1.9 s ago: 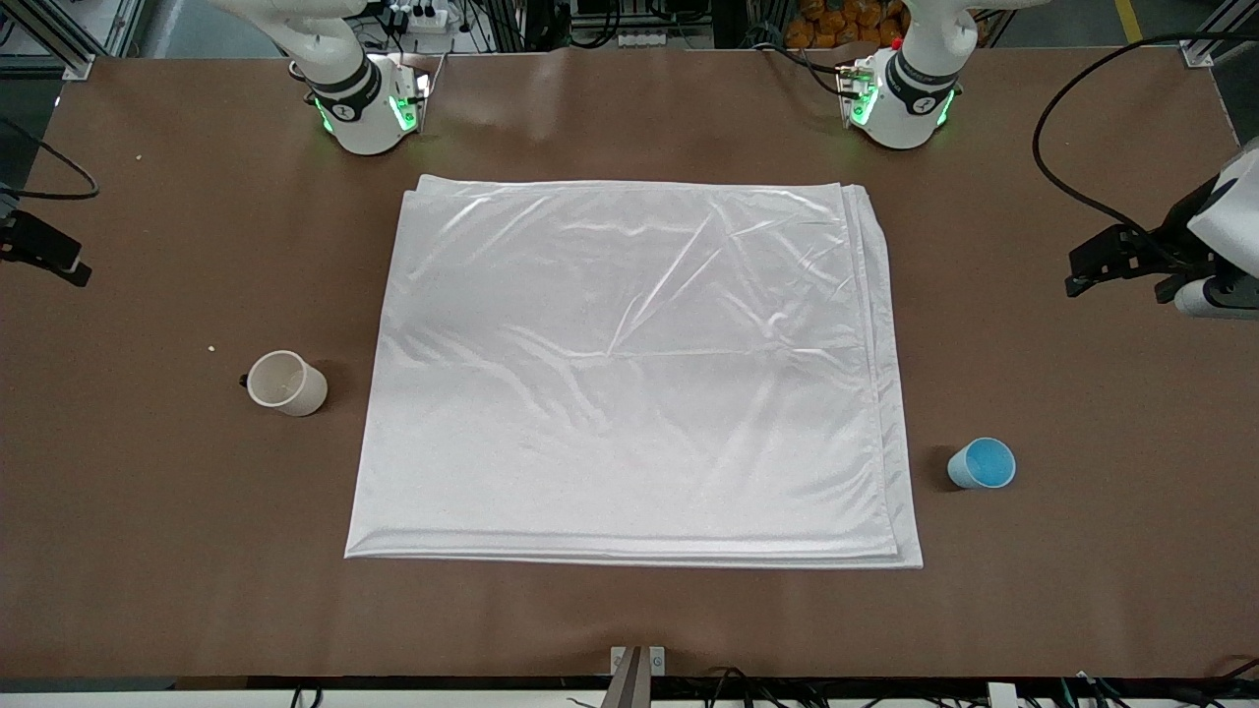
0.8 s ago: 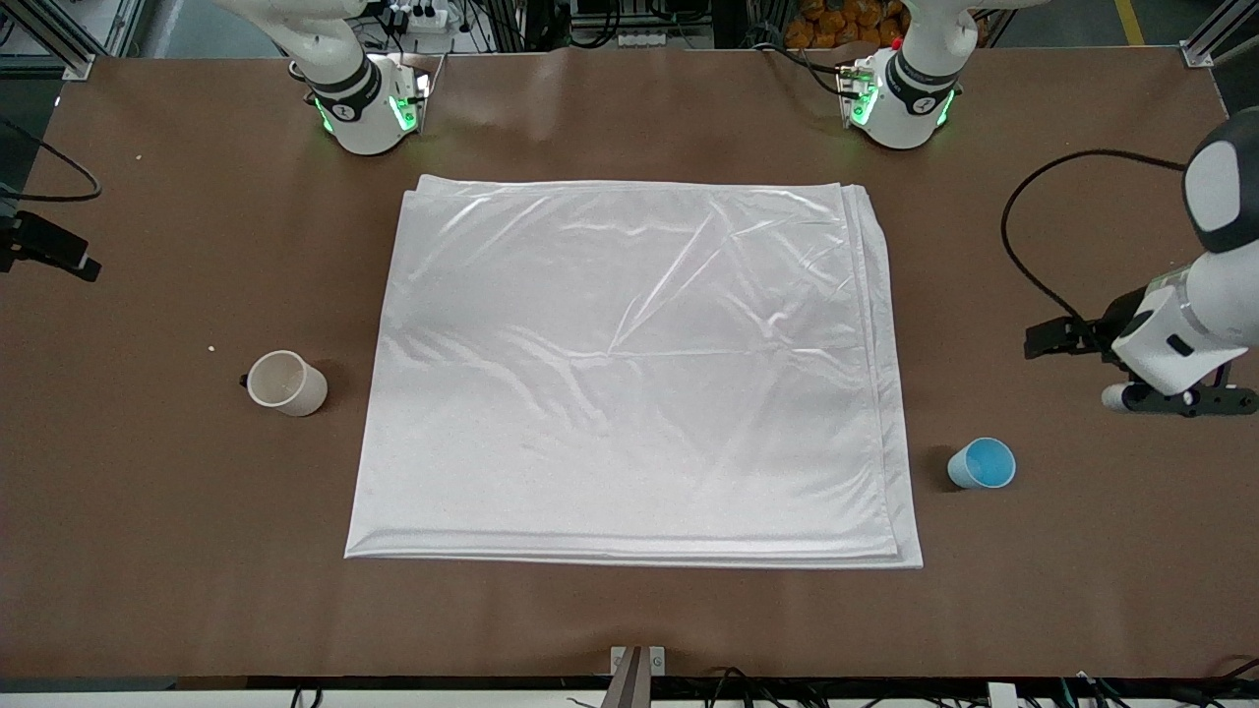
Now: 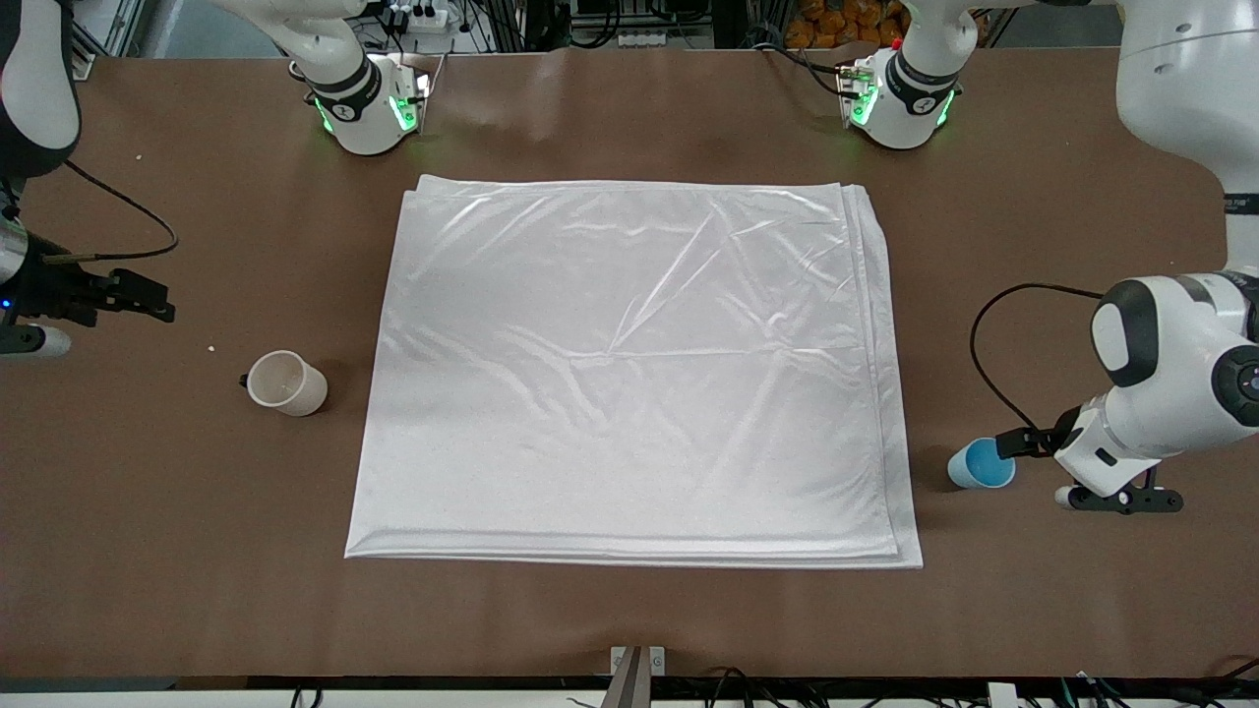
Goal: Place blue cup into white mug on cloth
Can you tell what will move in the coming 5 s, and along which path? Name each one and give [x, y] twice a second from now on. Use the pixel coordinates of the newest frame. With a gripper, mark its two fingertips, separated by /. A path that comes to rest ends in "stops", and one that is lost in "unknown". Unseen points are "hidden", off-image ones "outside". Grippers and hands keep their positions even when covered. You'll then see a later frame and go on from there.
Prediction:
white mug: [285, 384] [285, 384] [285, 384] [285, 384] [285, 384] [285, 384] [285, 384] [285, 384] [285, 384] [288, 387] [348, 391]
blue cup: [982, 464] [982, 464] [982, 464] [982, 464] [986, 476] [995, 482] [1007, 482] [1014, 480] [1020, 480] [1024, 480] [1011, 482]
robot's left gripper: [1003, 454]/[1065, 455] [992, 474]/[1050, 476] [986, 474]/[1043, 476] [986, 475]/[1028, 476] [1001, 480]/[1003, 480] [1011, 487]/[1014, 486] [1024, 487]/[1027, 487] [1030, 486]/[1033, 486] [1035, 485]/[1038, 485] [1040, 485]/[1043, 485] [1027, 486]/[1030, 486]
robot's right gripper: [99, 319]/[170, 315] [130, 348]/[197, 329] [126, 356]/[183, 320] [143, 384]/[183, 334] [180, 393]/[203, 339] [203, 397]/[220, 344] [228, 403]/[243, 352] [246, 402]/[257, 353] [253, 398]/[262, 359] [255, 391]/[257, 381] [315, 406]/[317, 395]

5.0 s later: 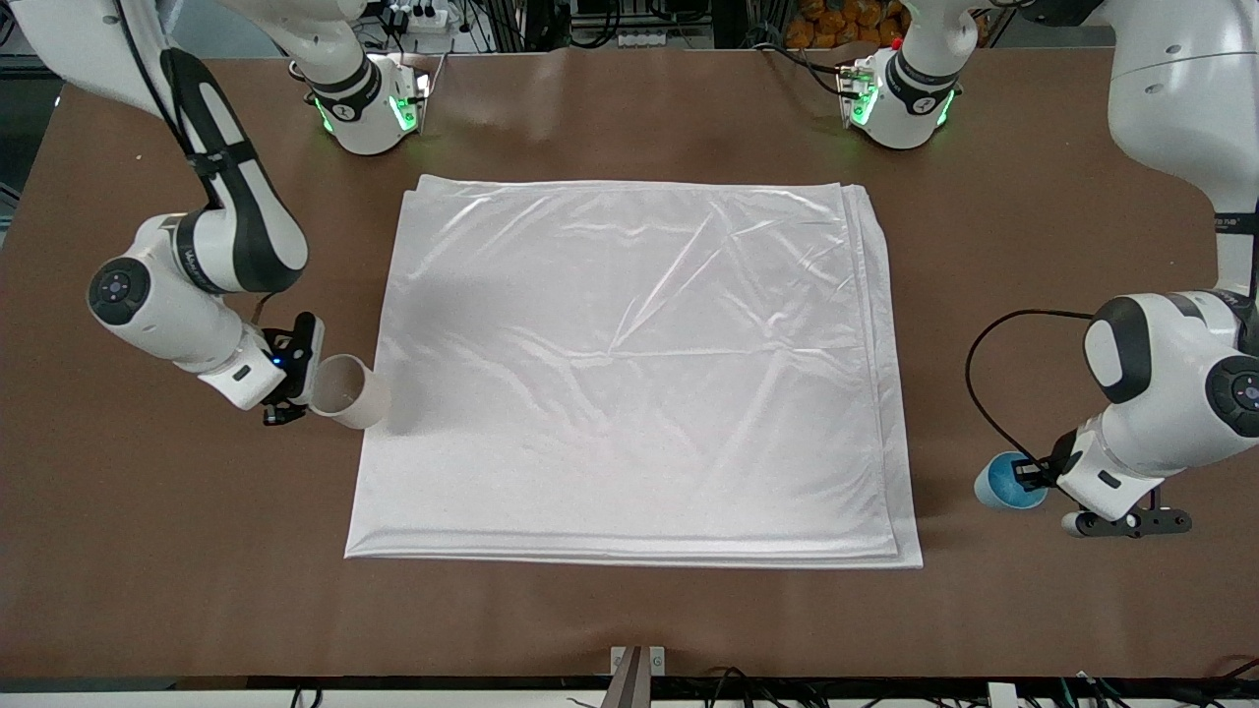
white mug: [348, 391] [454, 380] [513, 368] [559, 361] [591, 359] [610, 356] stops
blue cup: [1011, 482] [974, 484] [931, 476] [885, 463] [825, 444] [768, 421] [730, 403] [690, 380] [655, 360] [634, 355] [614, 349]
robot's left gripper: [1027, 486]/[1030, 486] [989, 486]/[992, 486] [943, 476]/[946, 475] [899, 462]/[902, 461] [835, 441]/[838, 441] [783, 421]/[786, 420] [745, 402]/[748, 401] [702, 375]/[705, 374] [670, 351]/[673, 350] [649, 338]/[652, 337] [625, 346]/[628, 345]
robot's right gripper: [315, 406]/[317, 395] [417, 398]/[418, 387] [477, 389]/[476, 378] [520, 376]/[520, 365] [548, 375]/[548, 365] [572, 367]/[571, 357] [566, 382]/[565, 360] [532, 403]/[535, 351] [435, 389]/[455, 331] [317, 365]/[356, 306] [235, 362]/[289, 304]

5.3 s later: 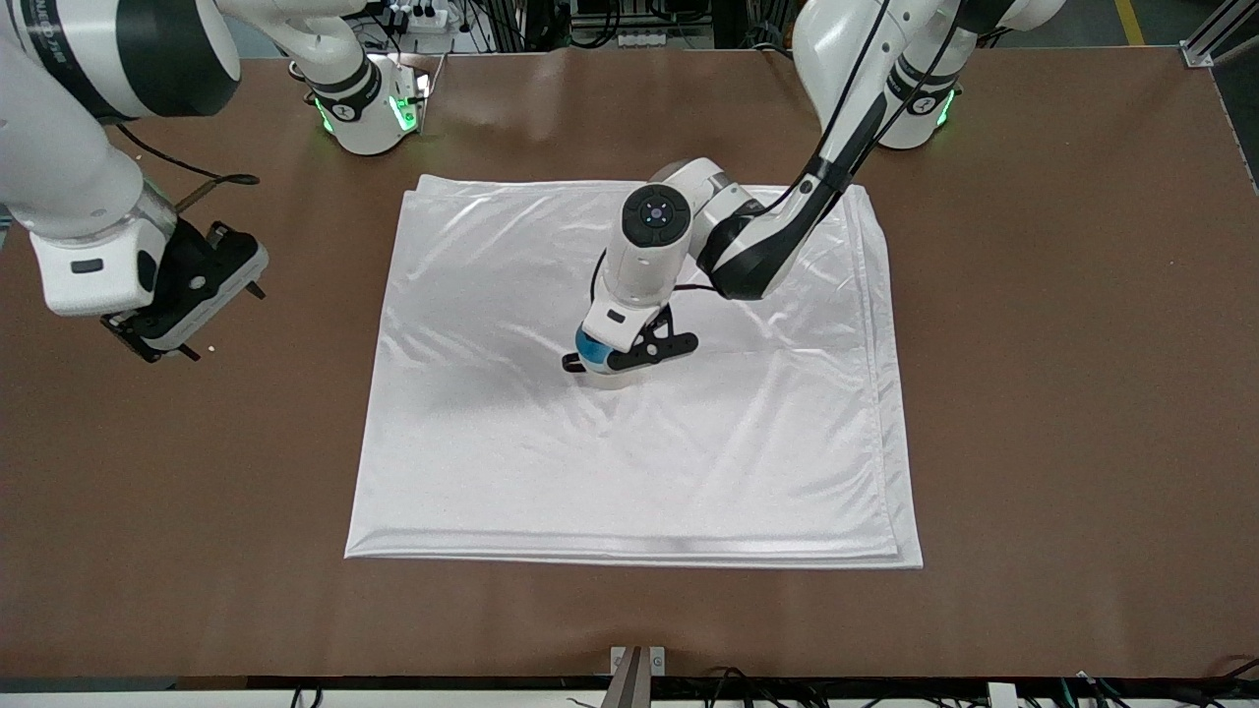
robot's left gripper: [618, 342]/[621, 341] [621, 343]/[624, 342] [635, 354]/[637, 354] [622, 357]/[650, 349] [606, 360]/[657, 345] [641, 387]/[696, 371] [749, 433]/[809, 423] [917, 459]/[984, 458] [995, 420]/[1061, 424] [1036, 355]/[1111, 357] [1068, 310]/[1148, 310]
robot's right gripper: [194, 352]/[254, 296] [136, 344]/[219, 309] [108, 333]/[193, 312] [93, 320]/[173, 313] [112, 298]/[189, 298] [110, 296]/[185, 302] [108, 304]/[184, 311] stops

